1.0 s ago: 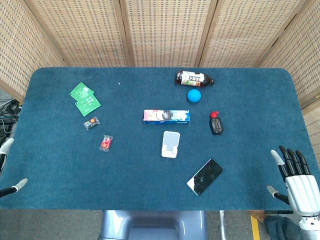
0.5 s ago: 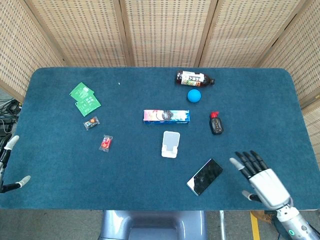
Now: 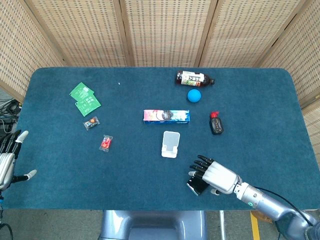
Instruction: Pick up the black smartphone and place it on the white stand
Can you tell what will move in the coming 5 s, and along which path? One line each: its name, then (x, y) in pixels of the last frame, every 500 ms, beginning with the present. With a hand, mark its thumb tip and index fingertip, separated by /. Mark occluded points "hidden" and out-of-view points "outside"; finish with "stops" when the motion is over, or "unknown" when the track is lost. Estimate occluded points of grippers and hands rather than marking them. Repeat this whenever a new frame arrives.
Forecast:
black smartphone: (205, 177) (205, 177) (205, 177) (206, 178) (206, 157) (193, 137) (180, 133) (178, 137) (176, 138) (175, 137) (172, 136)
right robot hand: (211, 191)/(189, 173) (209, 190)/(189, 176) (210, 190)/(190, 177) (209, 189)/(191, 178) (205, 171)/(189, 162) (194, 151)/(175, 150) (189, 139)/(164, 145) (187, 143)/(162, 146) (185, 143)/(161, 149) (183, 143)/(159, 148) (181, 144)/(156, 148)

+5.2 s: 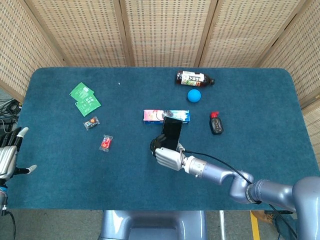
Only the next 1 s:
right robot hand: (179, 144)/(154, 149) (185, 142)/(157, 146) (222, 144)/(202, 123)

